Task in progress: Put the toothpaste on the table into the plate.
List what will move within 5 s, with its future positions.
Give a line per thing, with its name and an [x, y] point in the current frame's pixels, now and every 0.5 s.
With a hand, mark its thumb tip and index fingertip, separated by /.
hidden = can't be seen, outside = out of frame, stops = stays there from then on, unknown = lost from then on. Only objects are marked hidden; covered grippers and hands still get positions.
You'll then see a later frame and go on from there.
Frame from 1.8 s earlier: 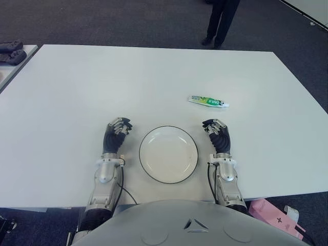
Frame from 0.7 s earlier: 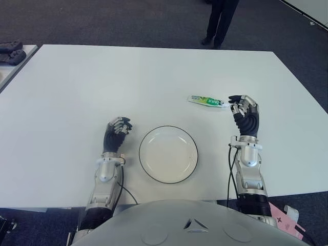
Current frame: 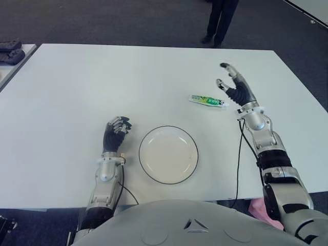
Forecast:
green toothpaste tube: [209, 101] [209, 101] [209, 101] [209, 101] [209, 101] [211, 103] [211, 104] [212, 104] [215, 103] stops
left robot hand: [125, 125]/[129, 119] [125, 125]/[129, 119] [125, 126]/[129, 120] [125, 127]/[129, 121] [124, 128]/[128, 123] [123, 130]/[127, 125] [121, 132]/[125, 126] [120, 134]/[124, 127] [118, 134]/[122, 128] stops
right robot hand: [217, 80]/[220, 64] [209, 83]/[210, 71] [205, 91]/[205, 80] [202, 98]/[201, 87] [202, 104]/[200, 93] [201, 107]/[200, 97] [200, 109]/[200, 98] [201, 109]/[201, 98] [206, 107]/[204, 98] stops

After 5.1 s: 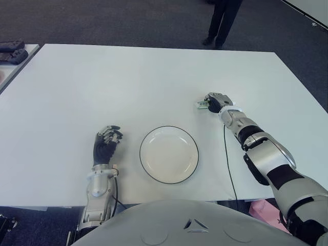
green toothpaste tube: [217, 105] [217, 105] [213, 104] [207, 99] [200, 106] [200, 108] [200, 108] hidden [200, 108] stops
right robot hand: [208, 107]/[204, 99] [208, 106]/[204, 100] [204, 103]/[201, 97] [203, 93]/[200, 88] [201, 85]/[197, 81] [197, 84]/[192, 80] [187, 103]/[179, 99] [181, 115]/[173, 112] [184, 109]/[182, 93] [182, 101]/[185, 89] [182, 100]/[186, 90]

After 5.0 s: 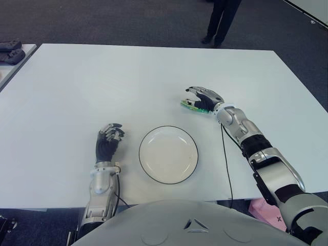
green toothpaste tube: [200, 108] [200, 108] [200, 108] [200, 108] [200, 108] [201, 108] [205, 106] [206, 106] [205, 106] [203, 103] [201, 98]
right robot hand: [182, 100]/[186, 90] [186, 109]/[184, 98] [182, 110]/[182, 100] [182, 110]/[181, 100] [181, 111]/[181, 100] [182, 110]/[183, 100] [186, 108]/[185, 102] [188, 109]/[185, 104] [187, 109]/[184, 105] [186, 107]/[182, 104] [186, 103]/[181, 99]

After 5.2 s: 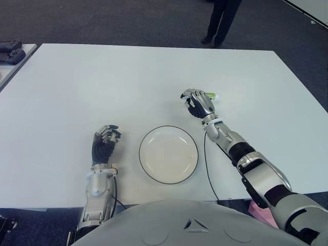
green toothpaste tube: [200, 96] [197, 91] [194, 89] [182, 106] [170, 127] [170, 137] [168, 135] [175, 155] stops
right robot hand: [186, 102]/[180, 97] [185, 98]/[178, 93] [183, 99]/[174, 93] [175, 122]/[165, 117] [167, 149]/[155, 146] [167, 160]/[158, 159] [164, 158]/[154, 156] [166, 170]/[145, 149] [167, 178]/[147, 149] [171, 167]/[156, 132] [176, 144]/[172, 102]

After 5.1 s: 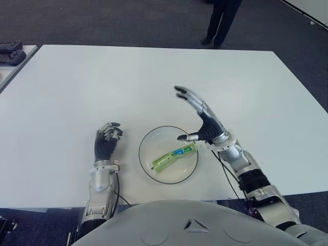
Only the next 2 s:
right robot hand: [177, 138]/[176, 94] [190, 114]/[193, 95] [204, 111]/[202, 105] [212, 113]/[207, 109] [213, 113]/[208, 110]

